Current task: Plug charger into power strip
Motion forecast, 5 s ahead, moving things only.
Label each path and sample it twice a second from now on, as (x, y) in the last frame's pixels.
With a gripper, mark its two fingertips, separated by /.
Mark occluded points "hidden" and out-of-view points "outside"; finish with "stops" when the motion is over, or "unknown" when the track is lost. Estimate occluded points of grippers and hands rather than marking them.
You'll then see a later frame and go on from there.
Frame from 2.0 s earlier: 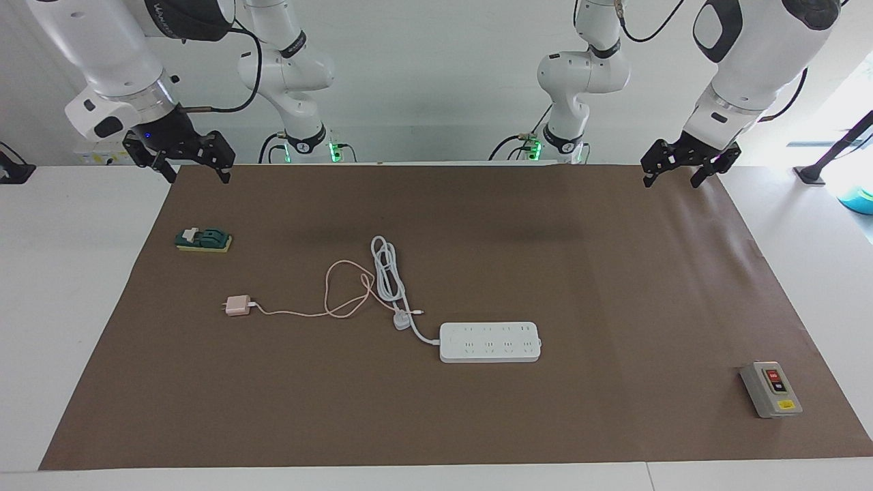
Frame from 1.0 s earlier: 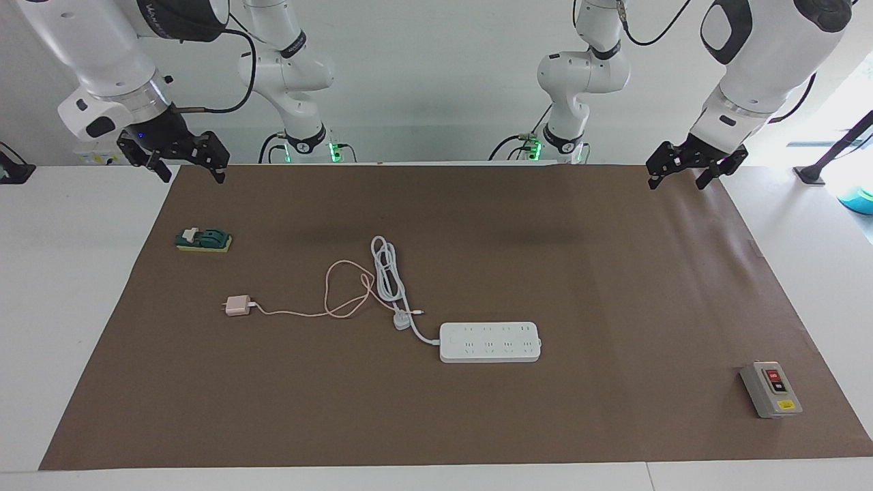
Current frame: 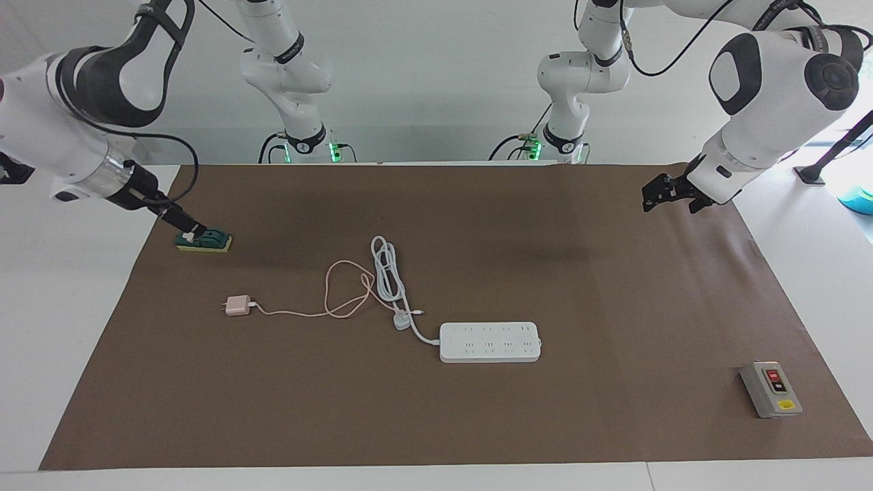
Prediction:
pink charger with cable: (237, 306) (237, 306) (237, 306) (237, 306) (237, 306) (237, 306) (242, 306) (267, 302) (305, 290) (402, 271) (461, 255)
robot's left gripper: (636, 211)/(677, 214) (592, 207)/(620, 220) (577, 214)/(585, 237) (548, 235)/(545, 264) (527, 229)/(521, 259) (510, 226)/(505, 249) (498, 227)/(494, 247) (490, 232)/(487, 252) (493, 231)/(489, 253) stops
robot's right gripper: (184, 226)/(201, 249) (211, 261)/(215, 291) (225, 279)/(222, 311) (233, 286)/(230, 318) (238, 290)/(235, 322) (241, 295)/(238, 318) (242, 300)/(240, 317) (279, 294)/(280, 312) (334, 277)/(336, 297) (405, 269)/(408, 288) (470, 247)/(476, 265)

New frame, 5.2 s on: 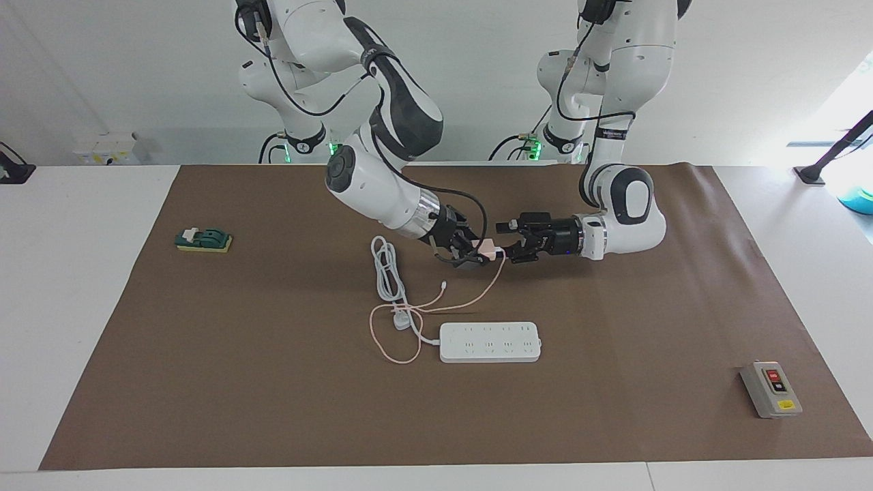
pink charger with cable: (486, 248) (491, 249) (491, 250) (491, 252) (492, 252) (493, 252) (495, 252) (551, 248) (612, 237) (652, 232) (680, 229)
robot's left gripper: (499, 231)/(494, 254) (499, 233)/(494, 256) (499, 234)/(494, 258) (498, 241)/(492, 265) (491, 243)/(487, 259) (489, 247)/(487, 255) (500, 246)/(499, 255) (550, 243)/(552, 250) (616, 232)/(623, 237) (638, 226)/(648, 231) (677, 225)/(687, 228)
robot's right gripper: (482, 243)/(488, 261) (483, 245)/(489, 262) (483, 246)/(488, 264) (483, 247)/(488, 265) (483, 247)/(488, 265) (484, 246)/(489, 264) (478, 242)/(481, 276) (434, 257)/(431, 296) (368, 253)/(366, 292) (301, 247)/(314, 279) (228, 233)/(261, 248)

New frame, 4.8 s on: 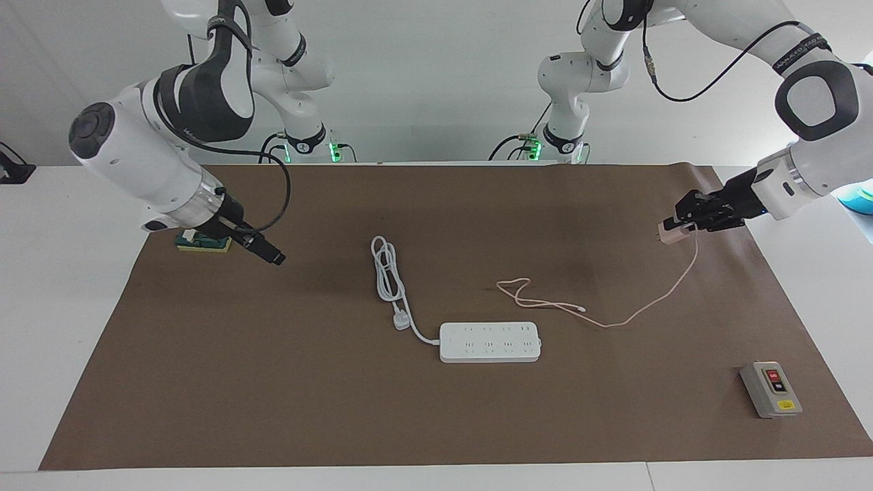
pink charger with cable: (672, 230) (693, 225) (722, 216) (727, 215) (713, 221) (658, 244) (605, 267) (566, 297) (541, 314) (532, 318) (532, 322)
robot's left gripper: (666, 225)/(676, 230) (687, 222)/(699, 224) (715, 209)/(728, 210) (720, 211)/(732, 208) (704, 219)/(712, 211) (655, 246)/(660, 235) (593, 282)/(596, 269) (558, 313)/(557, 300) (544, 322)/(543, 309) (534, 324)/(533, 312) (533, 330)/(532, 317)
robot's right gripper: (257, 240)/(283, 262) (190, 214)/(232, 218) (159, 179)/(209, 176) stops

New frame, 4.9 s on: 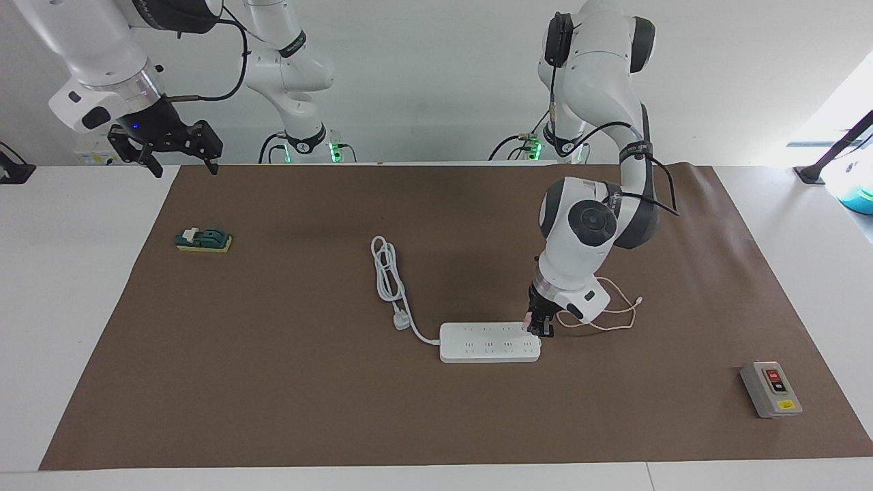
robot's left gripper: (533, 329)/(532, 317) (533, 329)/(532, 317) (525, 327)/(524, 314) (528, 328)/(527, 316) (528, 328)/(527, 316) (527, 329)/(526, 317) (526, 329)/(526, 317) (526, 330)/(525, 318) (525, 331)/(524, 319) (526, 333)/(525, 315) (586, 322)/(577, 289)

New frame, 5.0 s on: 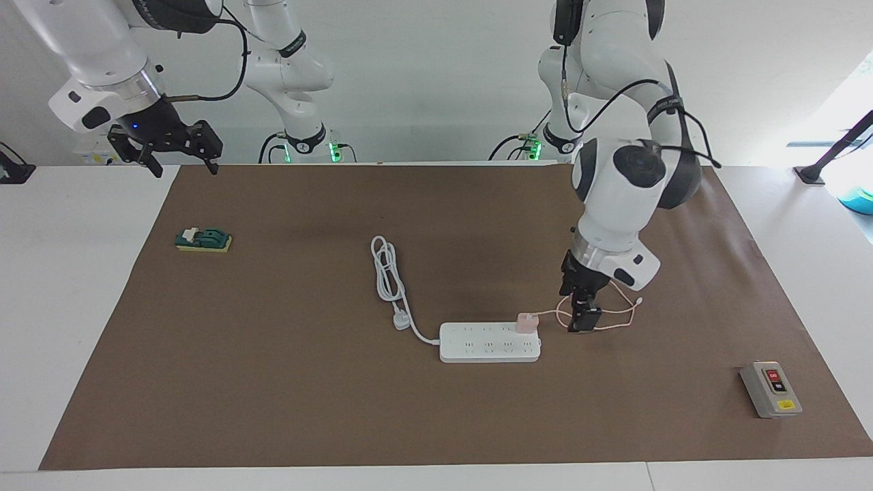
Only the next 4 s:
robot's left gripper: (587, 321)/(578, 288) (656, 290)/(660, 256) (706, 247)/(726, 221) (711, 205)/(741, 188) (704, 194)/(735, 180) (690, 189)/(727, 180) (671, 181)/(709, 173) stops

